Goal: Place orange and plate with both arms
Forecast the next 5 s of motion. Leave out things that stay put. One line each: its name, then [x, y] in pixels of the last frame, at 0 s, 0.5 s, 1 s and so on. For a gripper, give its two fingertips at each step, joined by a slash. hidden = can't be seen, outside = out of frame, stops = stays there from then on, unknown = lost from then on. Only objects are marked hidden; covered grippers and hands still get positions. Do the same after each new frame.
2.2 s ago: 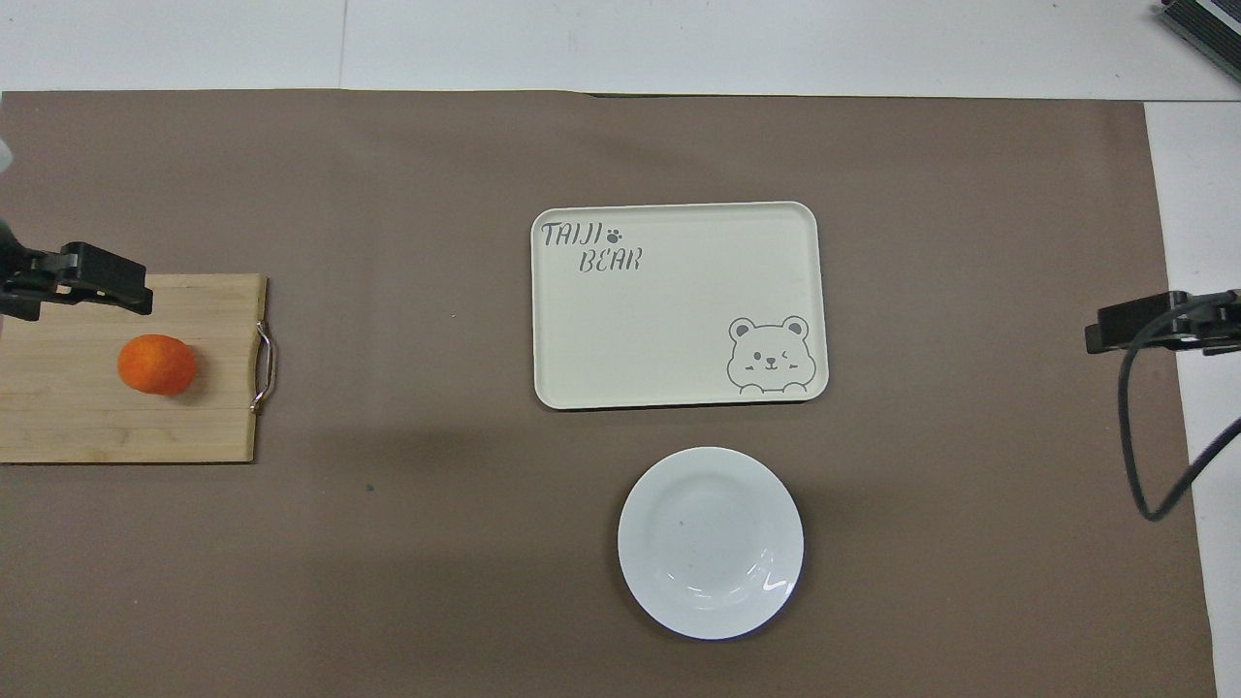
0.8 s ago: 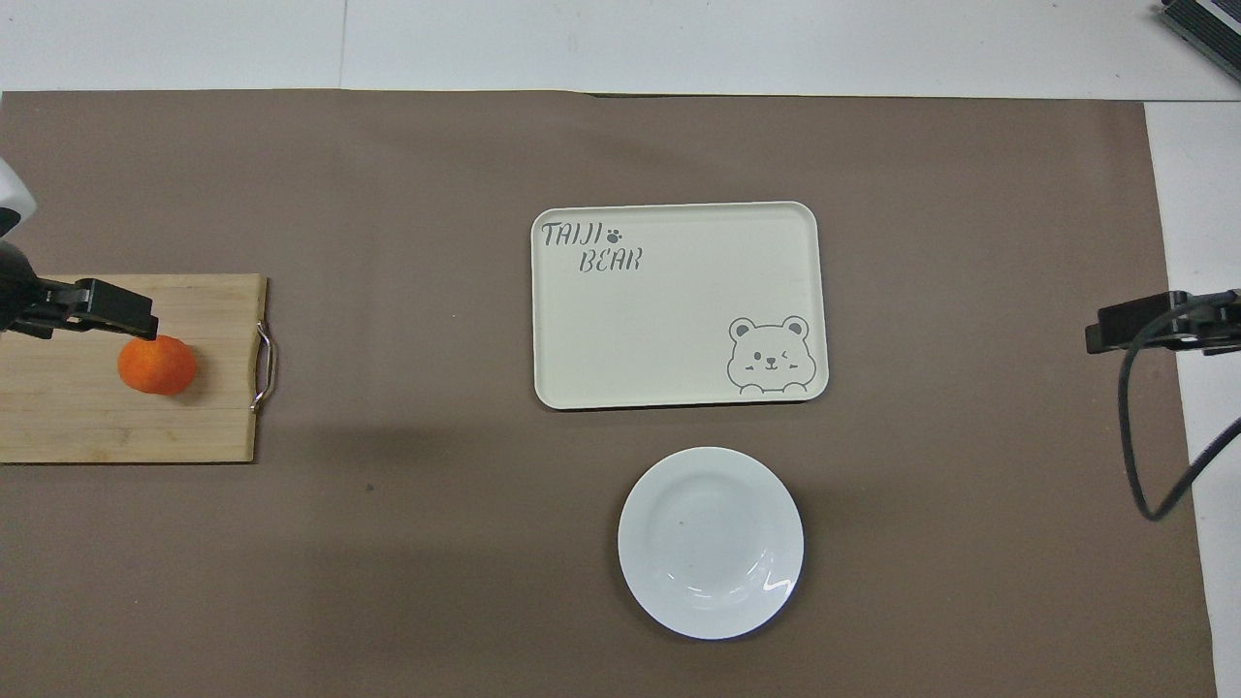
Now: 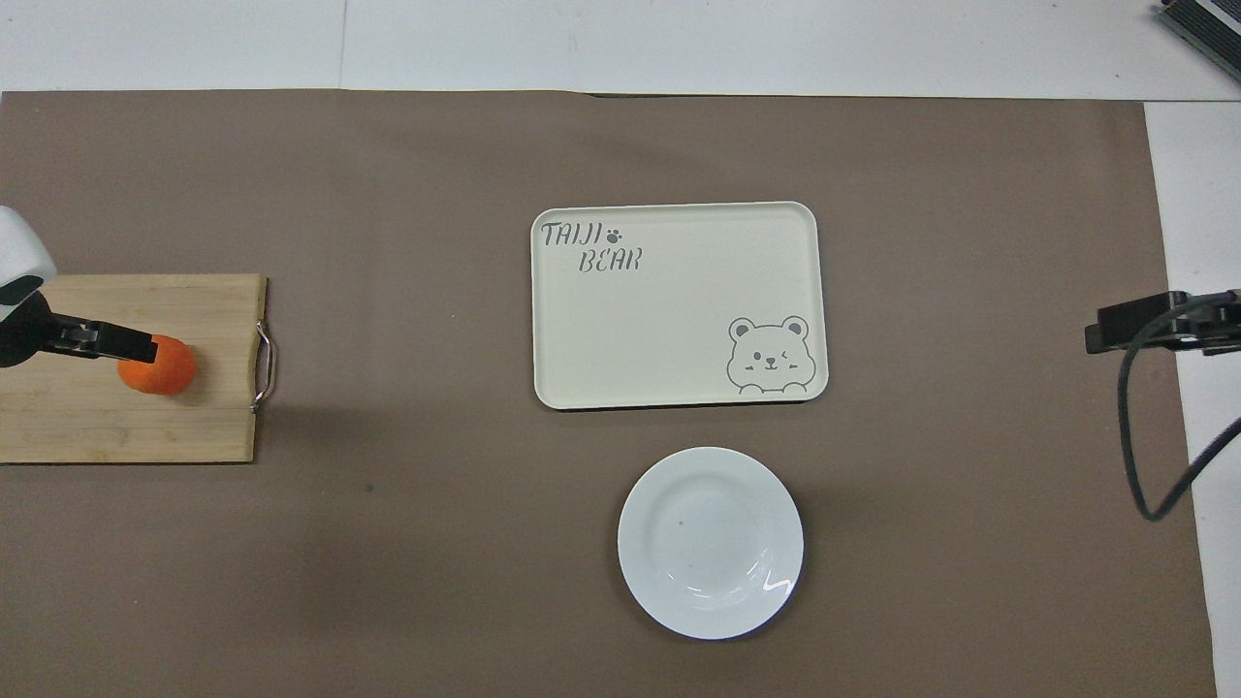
orange: [157, 364] [157, 364] [151, 364] [151, 362] [158, 356] [134, 317] [128, 306] [128, 300] [180, 322] [401, 359] hidden
robot's left gripper: [142, 349]/[56, 340] [154, 357]/[76, 347] [158, 366]/[86, 361] [189, 372]/[124, 375] [186, 367]/[136, 367] [163, 330]/[109, 331] [167, 307]/[101, 313] [160, 326]/[84, 333] [224, 341]/[150, 342] [449, 381]/[379, 376] [600, 447]/[538, 444]

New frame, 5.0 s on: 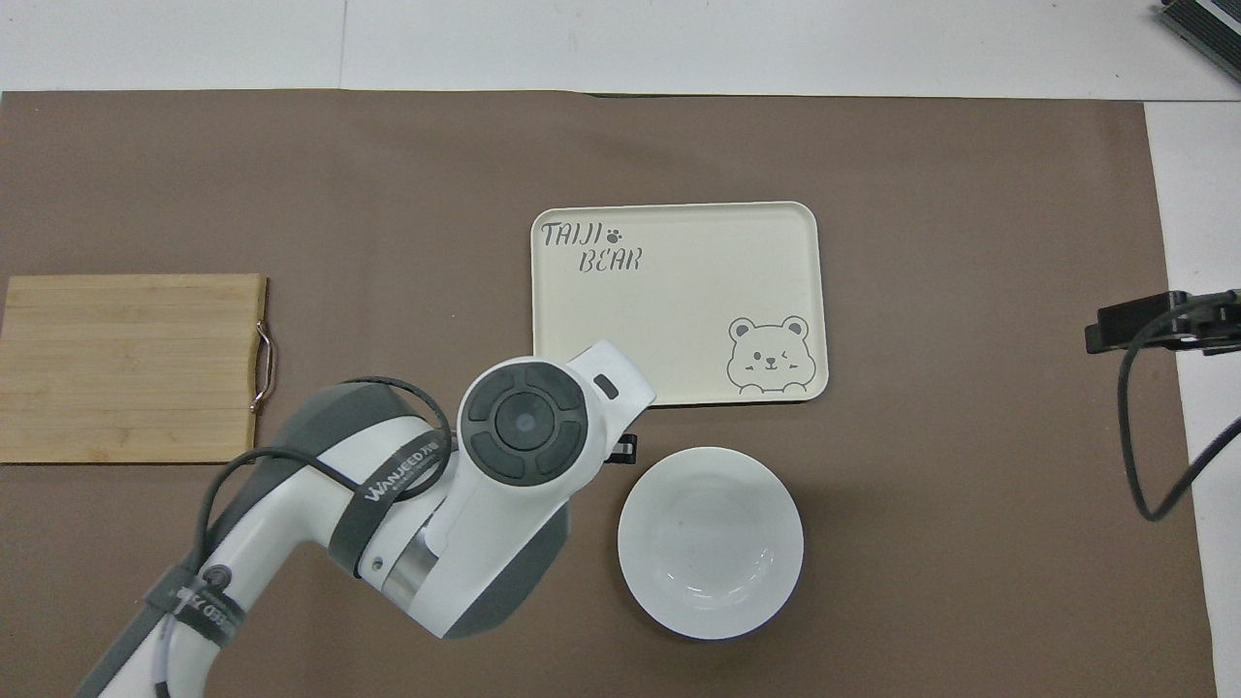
orange: hidden hidden [664, 492] [691, 520] stops
robot's left gripper: [594, 443]/[531, 440] [666, 477]/[608, 478] [697, 503]/[639, 506] [736, 529]/[667, 538] [702, 465]/[627, 485] [545, 361]/[461, 380] [353, 290]/[264, 302] [197, 275]/[105, 278] [139, 294]/[42, 302] [121, 323]/[16, 335] [118, 336]/[11, 349]
robot's right gripper: [1205, 342]/[1096, 339] [1205, 342]/[1096, 339] [1205, 342]/[1096, 339] [1205, 342]/[1096, 339] [1205, 344]/[1096, 342] [1188, 336]/[1081, 343] [1021, 367]/[955, 359] [884, 413]/[836, 413] [819, 466]/[784, 465] [804, 501]/[775, 500] [790, 522]/[763, 521]

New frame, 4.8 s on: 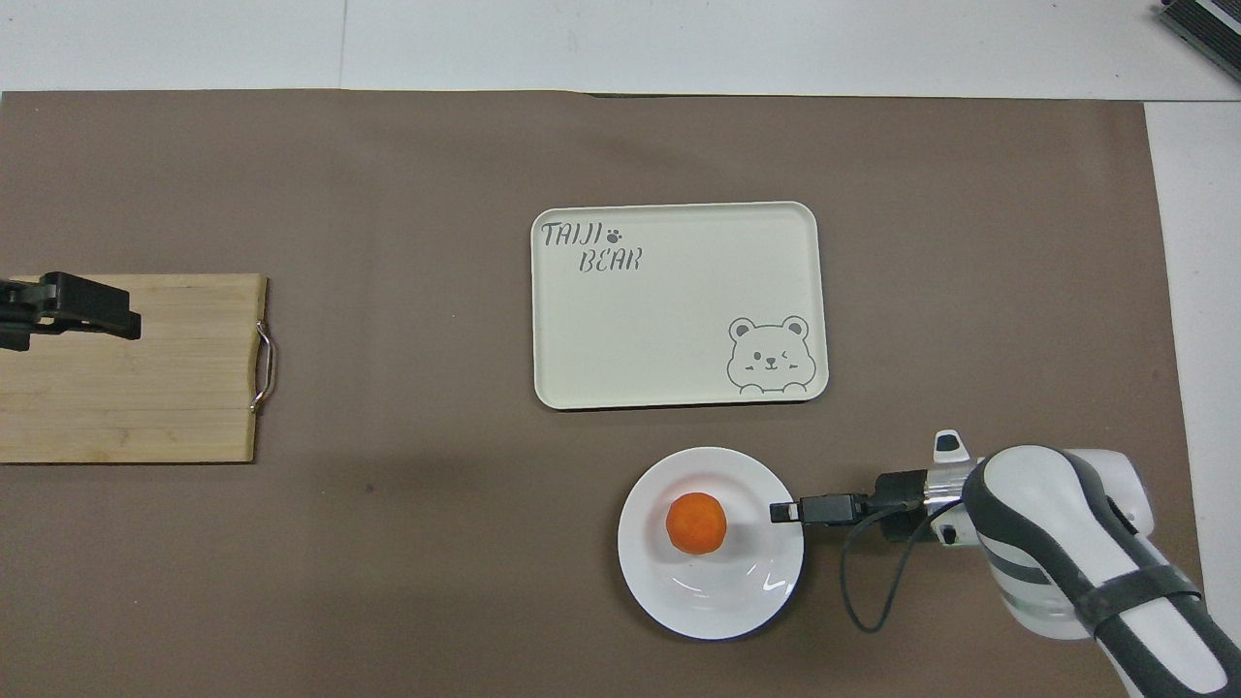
orange: [696, 523] [696, 523] [675, 519] [659, 503] [636, 498] [636, 361] [631, 287] [626, 282] [631, 286] [640, 291] [640, 291]
white plate: [710, 543] [710, 543] [693, 542] [687, 529] [679, 492] [668, 387] [658, 323] [655, 313] [659, 317] stops
robot's right gripper: [800, 519]/[771, 518] [779, 527]/[751, 525] [761, 526]/[753, 525] [752, 512]/[751, 512] [749, 466]/[748, 466] [742, 371]/[740, 371] [728, 310]/[727, 310] [724, 309]/[723, 308] [727, 313]/[723, 311] [766, 308]/[733, 301] [844, 293]/[793, 284]

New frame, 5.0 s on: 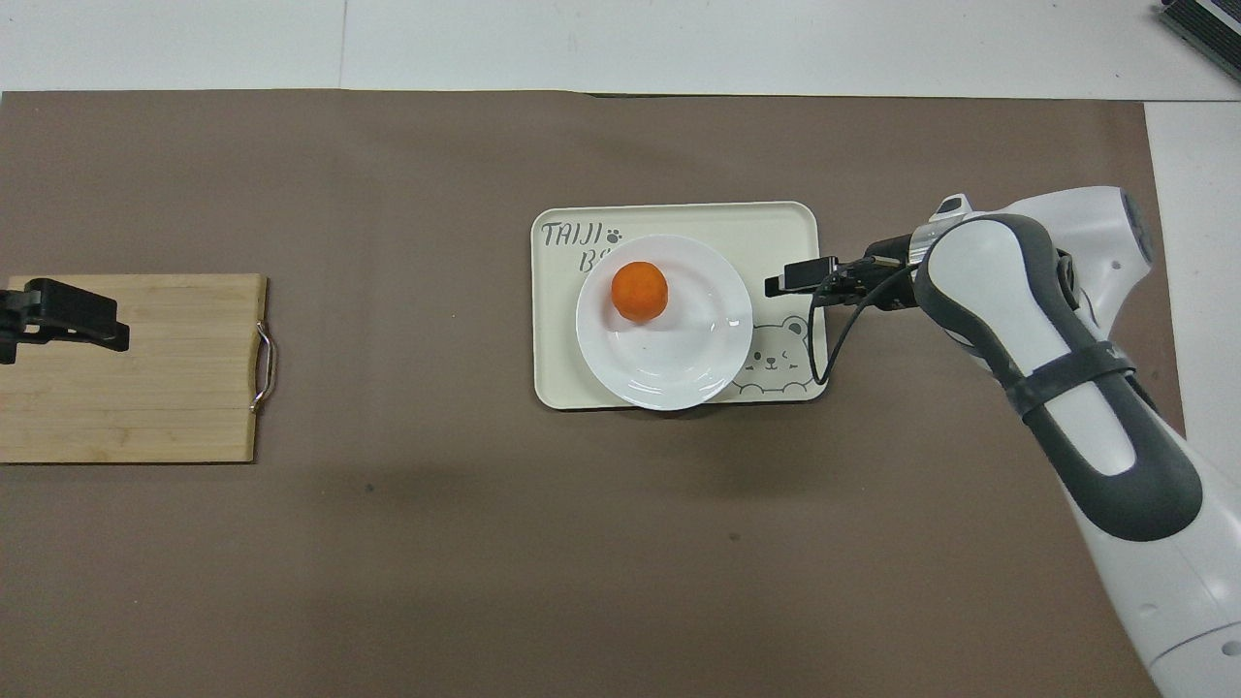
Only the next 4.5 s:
robot's right gripper: [836, 294]/[787, 285] [979, 295]/[913, 291] [1092, 305]/[1011, 299] [1228, 315]/[1123, 306] [1234, 330]/[1124, 319] [1196, 322]/[1086, 320] [1202, 328]/[1093, 324] [1214, 325]/[1104, 320] stops

